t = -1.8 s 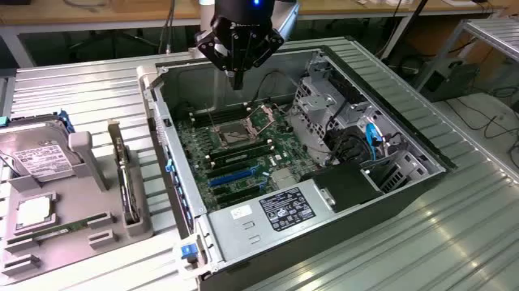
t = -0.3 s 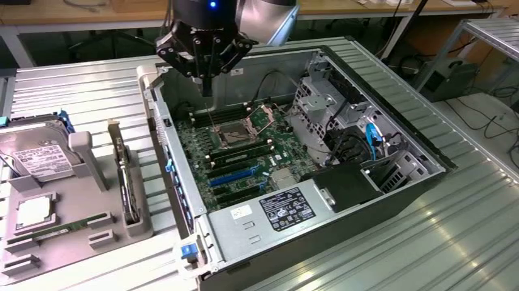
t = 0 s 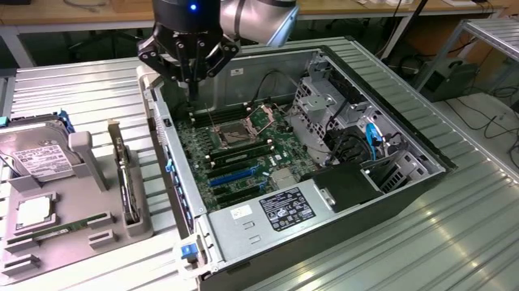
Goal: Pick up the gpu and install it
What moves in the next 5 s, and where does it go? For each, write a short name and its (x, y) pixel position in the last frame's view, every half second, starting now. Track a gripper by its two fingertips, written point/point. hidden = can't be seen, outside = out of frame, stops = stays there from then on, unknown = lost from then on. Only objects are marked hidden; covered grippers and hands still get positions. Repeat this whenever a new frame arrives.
gripper: (191, 98)/(191, 98) (180, 104)/(179, 104) (163, 114)/(163, 114) (145, 124)/(145, 124) (129, 132)/(128, 133) (115, 140)/(115, 140) (115, 140)/(115, 140) (115, 140)/(115, 140) (115, 140)/(115, 140) (123, 138)/(107, 141) (124, 143)/(99, 147)

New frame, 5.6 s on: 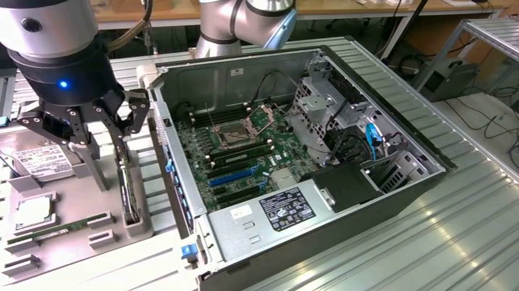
gripper: (125, 151)/(100, 155) (126, 156)/(103, 161) (128, 161)/(105, 165) (129, 164)/(107, 169) (131, 168)/(108, 172) (132, 171)/(110, 175) (133, 172)/(111, 176) (133, 174)/(112, 178) (134, 176)/(114, 180) (135, 179)/(115, 183) (135, 181)/(115, 185)

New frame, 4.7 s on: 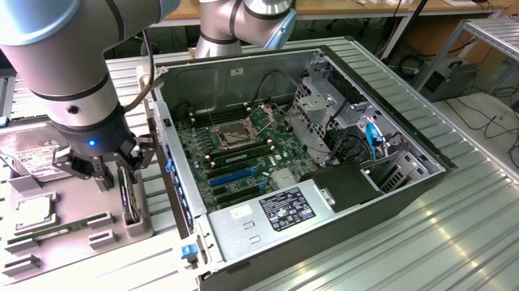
graphics card: (124, 175) (124, 176) (123, 176) (123, 177) (123, 177) (123, 177) (124, 177) (125, 176) (124, 173) (122, 169) (119, 163)
gripper: (135, 180)/(114, 184) (135, 181)/(115, 185) (135, 181)/(115, 185) (132, 182)/(118, 184) (131, 182)/(120, 184) (131, 182)/(120, 184) (132, 181)/(122, 184) (132, 181)/(122, 184) (131, 178)/(121, 181) (129, 173)/(119, 176) (126, 166)/(115, 169)

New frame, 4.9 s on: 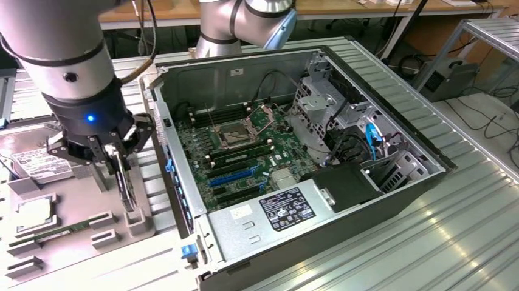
graphics card: (119, 164) (116, 157) (112, 148) (109, 139) (115, 126) (125, 108) (145, 104) (166, 100) (187, 97) (208, 95) (222, 96)
gripper: (127, 167)/(116, 170) (123, 159)/(112, 162) (119, 150)/(107, 153) (116, 139)/(104, 142) (121, 127)/(108, 130) (131, 111)/(118, 113) (143, 98)/(129, 101) (165, 92)/(152, 94) (188, 89)/(176, 90) (210, 89)/(198, 90) (225, 90)/(214, 91)

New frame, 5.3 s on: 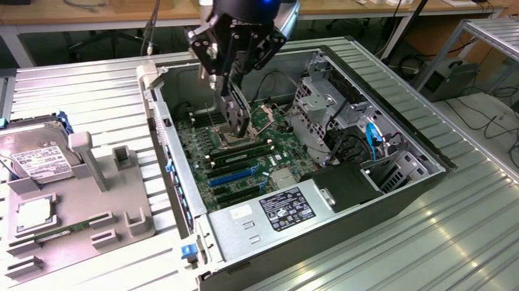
graphics card: (230, 97) (241, 100) (253, 103) (264, 106) stops
gripper: (233, 91)/(223, 93) (246, 93)/(237, 95) (261, 96)/(252, 98) (272, 101)/(264, 102) stops

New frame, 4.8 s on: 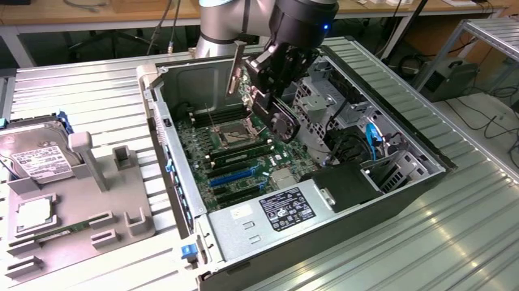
gripper: (271, 102)/(264, 106) (272, 102)/(265, 106) (274, 102)/(268, 106) (275, 102)/(270, 106) (276, 101)/(271, 106) (276, 101)/(272, 107) (275, 102)/(272, 108) stops

